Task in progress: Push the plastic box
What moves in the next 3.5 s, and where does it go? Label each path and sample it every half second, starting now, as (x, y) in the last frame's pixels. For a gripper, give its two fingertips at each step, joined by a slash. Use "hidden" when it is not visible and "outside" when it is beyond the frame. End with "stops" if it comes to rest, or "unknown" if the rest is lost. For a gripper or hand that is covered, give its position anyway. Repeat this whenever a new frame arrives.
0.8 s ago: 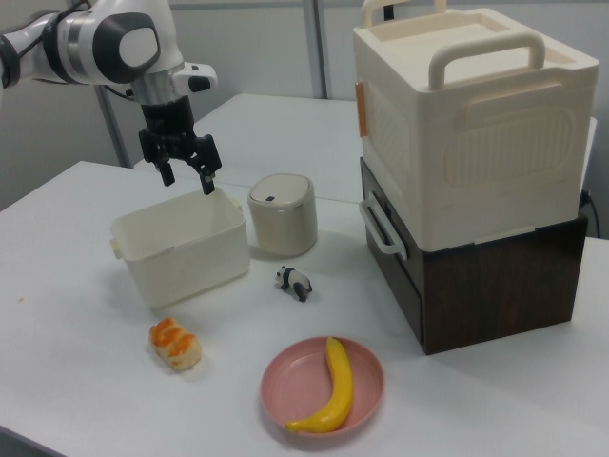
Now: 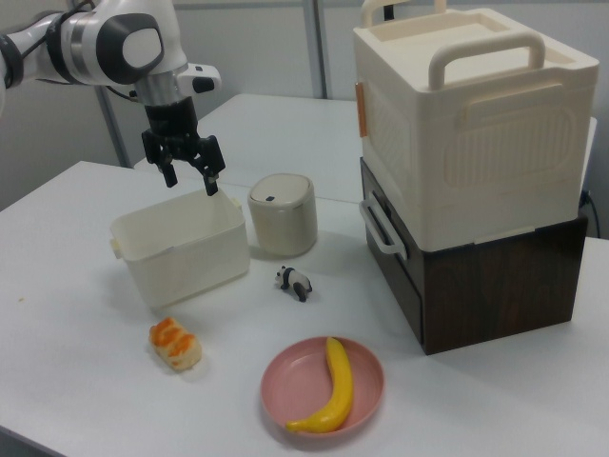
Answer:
white plastic box: (181, 248) (181, 248) (181, 248) (179, 246) (175, 242) (170, 238) (168, 235) (165, 233)
gripper: (212, 193)/(175, 186) (212, 194)/(174, 188) (212, 204)/(168, 202) (220, 228)/(170, 237) (230, 245)/(187, 261) (212, 235)/(172, 253) (202, 220)/(162, 237) (225, 204)/(181, 216)

